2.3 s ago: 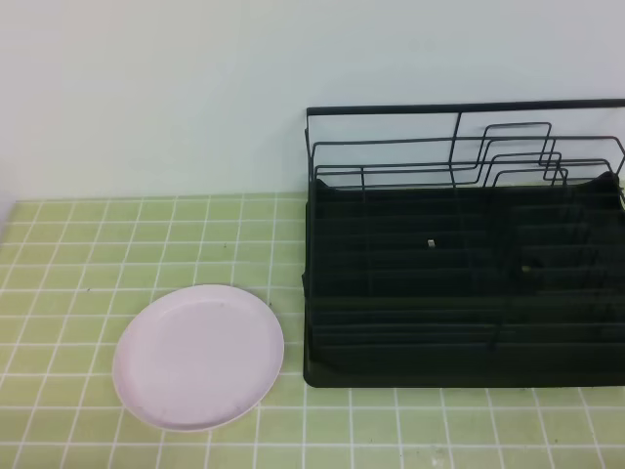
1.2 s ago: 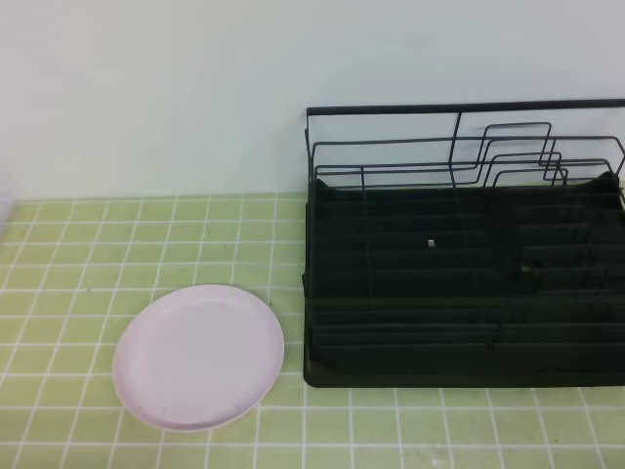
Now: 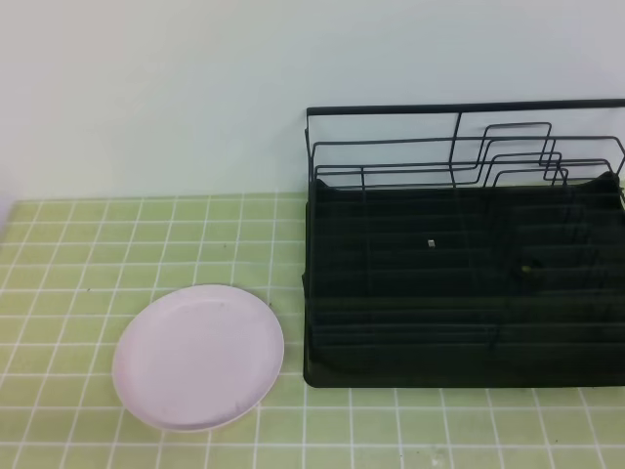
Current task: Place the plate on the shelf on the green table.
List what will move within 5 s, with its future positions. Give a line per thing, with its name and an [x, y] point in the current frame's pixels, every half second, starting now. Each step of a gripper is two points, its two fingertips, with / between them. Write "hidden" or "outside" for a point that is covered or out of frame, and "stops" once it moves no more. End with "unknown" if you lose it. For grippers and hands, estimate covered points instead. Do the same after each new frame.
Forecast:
pale pink plate: [198, 358] [198, 358] [198, 358] [198, 358] [198, 358] [198, 358] [198, 358] [198, 358] [201, 358] [208, 353] [207, 294]
left gripper: outside outside outside outside outside [55, 276]/[20, 276] [102, 312]/[70, 312] [143, 345]/[111, 345] [141, 352]/[122, 349] [143, 342]/[129, 338] [137, 277]/[124, 273]

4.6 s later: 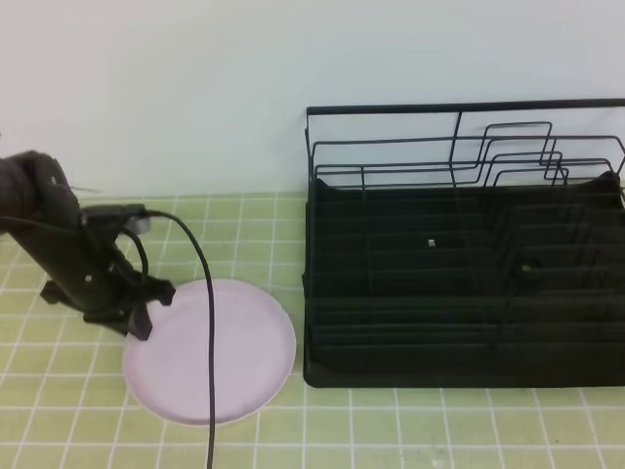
pale pink plate: [210, 352] [207, 280] [194, 123] [451, 47] [623, 78] [623, 77] [623, 53] [611, 56] [580, 91] [562, 113] [553, 157]
left gripper: [144, 339]/[130, 335] [136, 261]/[123, 257] [106, 94]/[95, 90] outside [508, 18]/[498, 27] [539, 18]/[530, 30] [558, 31]/[533, 58] [460, 38]/[436, 79] [230, 63]/[230, 120] [112, 122]/[126, 198] [93, 138]/[113, 216]
right gripper: outside outside outside outside outside outside outside outside outside [612, 72]/[617, 60] [590, 116]/[595, 104]

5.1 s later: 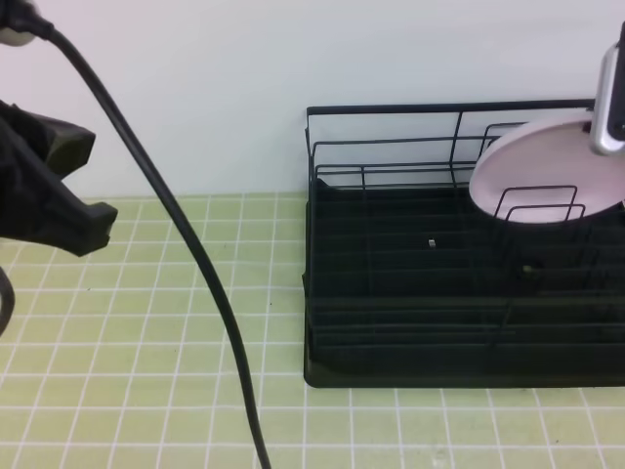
pale pink plate: [551, 168] [542, 182] [539, 181] stops
left gripper: [94, 137]/[114, 213] [97, 135]/[118, 211] [101, 121]/[121, 198] outside outside outside outside outside outside outside outside
right gripper: [585, 128]/[590, 116] [571, 143]/[577, 132] [584, 140]/[583, 126] outside outside outside outside outside outside outside outside

